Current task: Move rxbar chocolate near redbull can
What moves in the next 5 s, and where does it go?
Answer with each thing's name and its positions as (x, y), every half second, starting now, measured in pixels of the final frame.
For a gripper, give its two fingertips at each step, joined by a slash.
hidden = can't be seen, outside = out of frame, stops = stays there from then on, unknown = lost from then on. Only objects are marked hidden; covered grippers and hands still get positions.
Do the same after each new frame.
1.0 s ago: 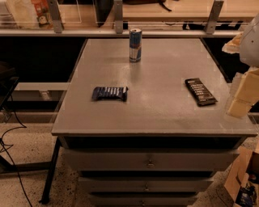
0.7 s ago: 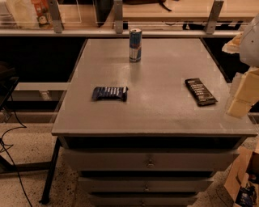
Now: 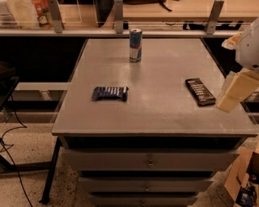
robot gripper: (219, 108)/(223, 44) (217, 106)/(226, 47) (210, 105)/(223, 53) (207, 109)/(219, 60) (204, 113)/(216, 67) (201, 116)/(214, 72) (197, 114)/(212, 74) (194, 109)/(204, 78) (191, 105)/(200, 79) (192, 101)/(198, 80) (192, 98)/(196, 83)

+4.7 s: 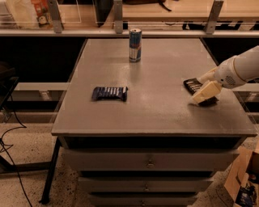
black rxbar chocolate bar: (200, 92) (200, 92) (200, 88) (190, 78) (179, 72) (167, 69) (161, 65) (158, 61) (156, 59) (156, 59) (156, 62)
robot gripper: (193, 100)/(197, 80) (192, 96)/(195, 84) (191, 91)/(194, 81) (182, 81)/(185, 71) (172, 75)/(174, 66) (160, 72)/(163, 63) (154, 68)/(157, 59) (151, 63)/(154, 55) (149, 61)/(152, 53) (149, 60)/(152, 52) (149, 60)/(152, 50)

